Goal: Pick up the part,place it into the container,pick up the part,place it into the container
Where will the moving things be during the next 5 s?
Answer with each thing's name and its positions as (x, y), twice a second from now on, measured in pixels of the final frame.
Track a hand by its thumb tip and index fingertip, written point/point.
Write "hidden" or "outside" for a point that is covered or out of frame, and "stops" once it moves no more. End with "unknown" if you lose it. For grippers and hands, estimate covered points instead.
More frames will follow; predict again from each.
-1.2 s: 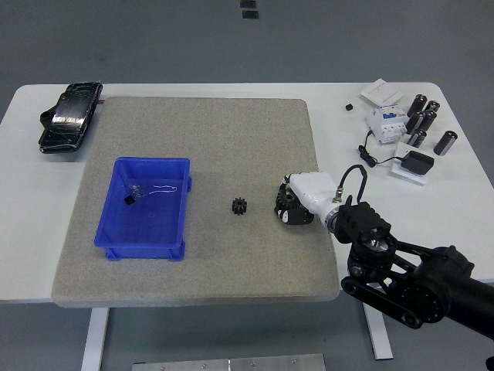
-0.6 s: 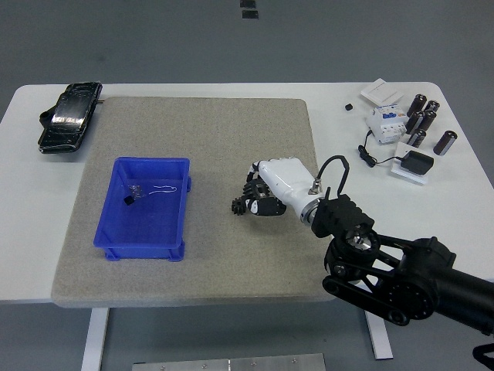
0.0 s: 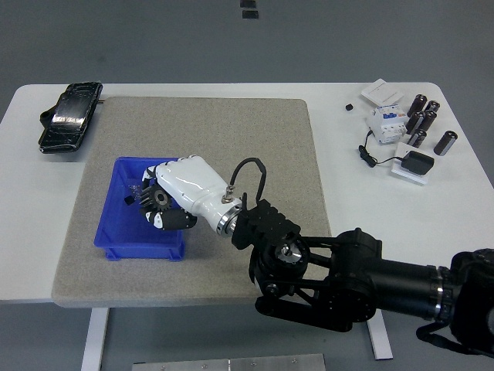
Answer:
large black gear: (158, 199) (164, 206) hidden (170, 228) stops
small black gear: hidden (239, 206) (239, 206) (239, 206) (239, 206) (239, 207) (243, 211) (247, 209) (248, 208) (248, 207) (234, 192)
blue plastic bin: (144, 207) (153, 208) (166, 209) stops
white and black robot hand: (144, 211)/(144, 180) (147, 214)/(147, 186) (163, 196)/(162, 167) (203, 191)/(200, 161) (226, 218)/(224, 191) (228, 222)/(225, 199) (231, 217)/(228, 203) (236, 211)/(232, 201) (238, 209)/(234, 201) (237, 208)/(233, 202) (222, 191)/(218, 186)

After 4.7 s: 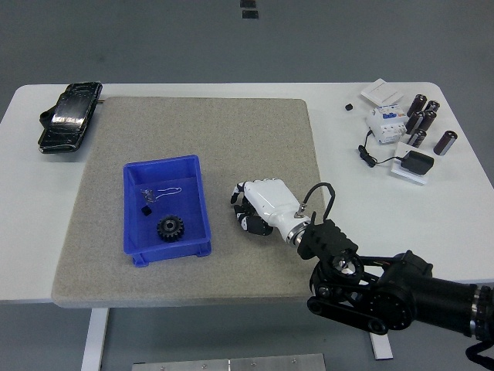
small black gear: (247, 206) (225, 183) (162, 194) hidden hidden (191, 233) stops
white and black robot hand: (236, 207)/(232, 202) (212, 180)/(208, 176) (149, 192)/(144, 188) (144, 209)/(141, 195) (208, 152)/(204, 134) (296, 102)/(295, 84) (380, 104)/(376, 97) (375, 111)/(375, 100) stops

